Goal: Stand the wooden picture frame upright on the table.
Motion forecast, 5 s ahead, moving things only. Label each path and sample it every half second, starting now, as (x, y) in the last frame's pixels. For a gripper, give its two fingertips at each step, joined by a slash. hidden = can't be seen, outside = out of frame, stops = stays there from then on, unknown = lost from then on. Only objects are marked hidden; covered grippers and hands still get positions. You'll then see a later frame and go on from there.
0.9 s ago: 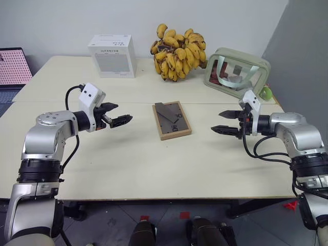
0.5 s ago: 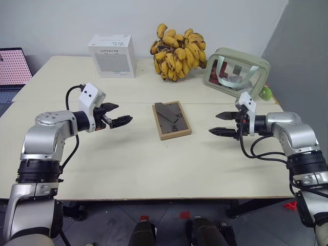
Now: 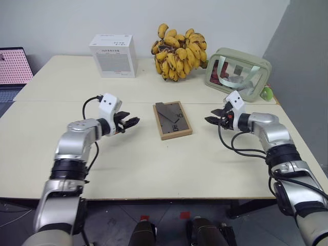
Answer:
wooden picture frame: (172, 120) (168, 126) (164, 132) (160, 139) (161, 145) (161, 146) (157, 147) (157, 146) (158, 139) (162, 113) (167, 104)
left gripper: (130, 113)/(140, 119) (135, 123)/(142, 127) (141, 132)/(144, 135) (142, 143)/(143, 144) (141, 147)/(140, 148) (148, 151)/(143, 154) (159, 150)/(154, 154) (161, 152)/(157, 155) (159, 149)/(157, 151) (162, 128)/(160, 130) (167, 120)/(165, 122)
right gripper: (211, 112)/(204, 118) (198, 121)/(194, 126) (186, 130)/(184, 133) (180, 137)/(179, 139) (188, 139)/(187, 141) (181, 140)/(180, 141) (174, 139)/(173, 141) (174, 140)/(173, 141) (191, 135)/(189, 138) (193, 108)/(189, 116) (177, 92)/(170, 105)

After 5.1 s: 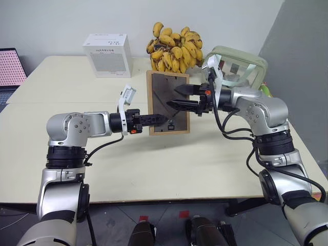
wooden picture frame: (169, 103) (172, 108) (175, 107) (177, 107) (188, 124) (192, 127) (197, 130) (173, 98) (164, 112) stops
left gripper: (168, 119)/(166, 121) (172, 122)/(170, 125) (173, 119)/(170, 122) (174, 116)/(171, 119) (184, 134)/(180, 135) (181, 129)/(178, 133) (170, 111)/(169, 125) (122, 115)/(138, 125) (121, 126)/(138, 137) (121, 123)/(137, 134) (124, 120)/(140, 131)
right gripper: (174, 89)/(166, 103) (175, 98)/(165, 119) (196, 109)/(193, 106) (217, 119)/(222, 93) (196, 121)/(193, 104) (190, 114)/(188, 111) (194, 117)/(193, 115) (179, 106)/(175, 112) (166, 122)/(162, 124) (167, 122)/(160, 128) (186, 124)/(177, 132)

